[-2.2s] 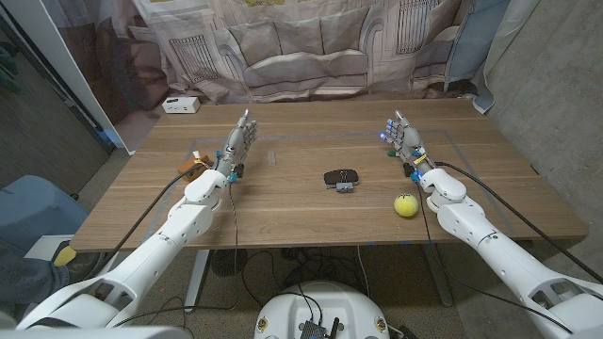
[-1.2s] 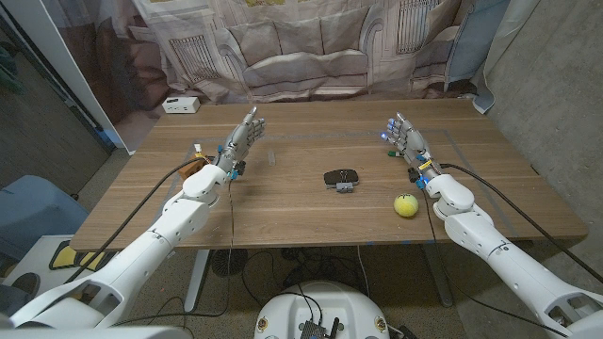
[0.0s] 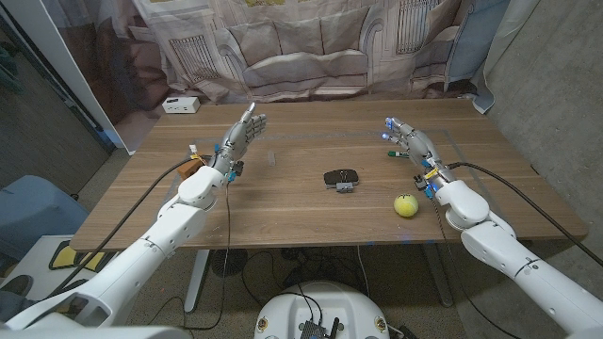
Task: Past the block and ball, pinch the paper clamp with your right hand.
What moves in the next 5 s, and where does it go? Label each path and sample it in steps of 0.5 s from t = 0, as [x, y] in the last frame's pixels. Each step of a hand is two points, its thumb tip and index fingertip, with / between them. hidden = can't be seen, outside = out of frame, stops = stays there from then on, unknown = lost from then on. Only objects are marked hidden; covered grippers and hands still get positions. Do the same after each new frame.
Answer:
left robot hand: [253, 104]/[265, 116] [248, 106]/[261, 118] [244, 108]/[257, 120] [242, 110]/[255, 120] [241, 112]/[254, 121] [242, 115]/[256, 123] [244, 120]/[258, 127] [242, 121]/[257, 129] [240, 123]/[255, 131] [239, 126]/[254, 133] [239, 129]/[254, 137]
right robot hand: [393, 121]/[387, 120] [381, 124]/[380, 120] [370, 129]/[375, 121] [365, 138]/[373, 126] [359, 147]/[372, 129] [356, 155]/[372, 129] [353, 163]/[371, 129] [352, 167]/[366, 130] [351, 171]/[360, 132] [351, 176]/[356, 135] [351, 181]/[354, 141]

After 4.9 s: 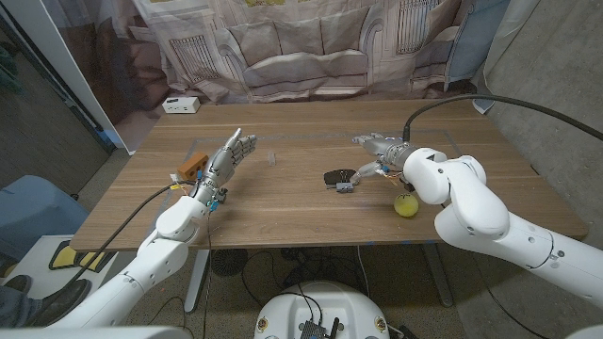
right robot hand: [351, 181]/[354, 140] [350, 183]/[352, 144] [349, 185]/[350, 147] [348, 186]/[348, 151] [346, 188]/[345, 155] [343, 188]/[342, 158] [340, 188]/[338, 160] [340, 188]/[336, 159] [342, 189]/[337, 161] [344, 190]/[339, 163] [345, 190]/[341, 165]

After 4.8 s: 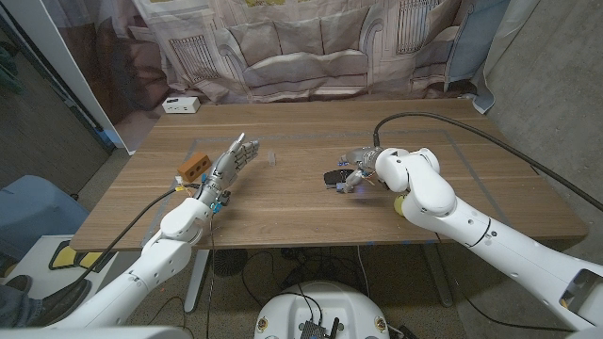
gray binder clip: [345, 185] [345, 185] [345, 185] [345, 185] [345, 185] [345, 185] [345, 184] [344, 183] [344, 179] [343, 175] [343, 172]
right robot hand: [345, 190]/[340, 164] [346, 191]/[342, 167] [346, 191]/[343, 170] [346, 191]/[343, 172] [347, 191]/[344, 172] [347, 191]/[344, 173] [347, 191]/[344, 173] [347, 190]/[344, 172] [347, 186]/[345, 168] [347, 182]/[344, 164] [347, 178]/[344, 161]

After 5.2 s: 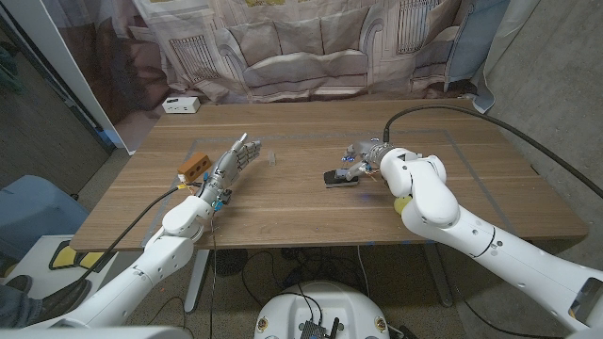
gray binder clip: [343, 170] [344, 167] [344, 163] [344, 161] [345, 160] stops
right robot hand: [347, 177]/[345, 159] [348, 173]/[346, 155] [348, 169]/[347, 153] [347, 166]/[349, 152] [346, 165]/[349, 151] stops

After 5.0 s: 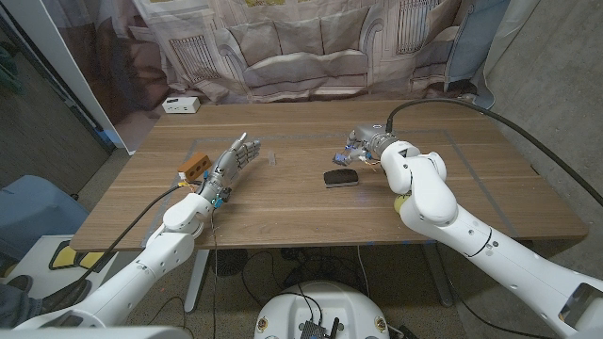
gray binder clip: [342, 156] [343, 156] [343, 155] [344, 155] [345, 158] [346, 162] [346, 168] [345, 174] [345, 178] stops
right robot hand: [343, 162]/[348, 148] [344, 161]/[348, 147] [344, 161]/[349, 146] [346, 161]/[350, 146] [349, 164]/[352, 149] [350, 169]/[352, 153] [350, 175]/[351, 158] [349, 180]/[348, 163] [349, 185]/[346, 168] stops

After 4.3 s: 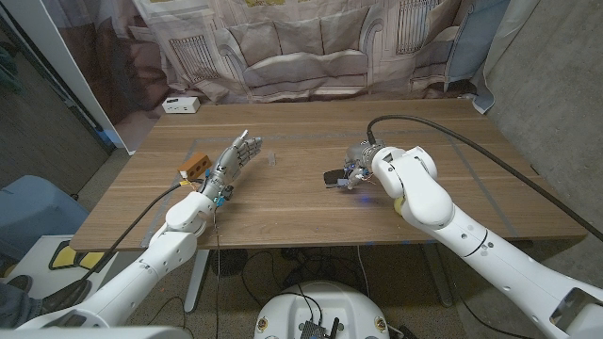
left robot hand: [246, 131]/[260, 138] [246, 132]/[260, 139] [247, 133]/[260, 140] [247, 135]/[260, 141] [247, 135]/[260, 141] [248, 135]/[261, 142] [249, 135]/[262, 143] [250, 136]/[262, 143] [253, 135]/[264, 142] [257, 128]/[268, 136] [262, 119]/[271, 127]
right robot hand: [349, 186]/[346, 169] [349, 187]/[345, 170] [349, 188]/[345, 171] [349, 189]/[344, 172] [350, 189]/[344, 167] [351, 189]/[344, 163] [351, 189]/[345, 161] [350, 185]/[346, 158] [350, 178]/[350, 153] [352, 165]/[353, 142] [355, 151]/[357, 129]

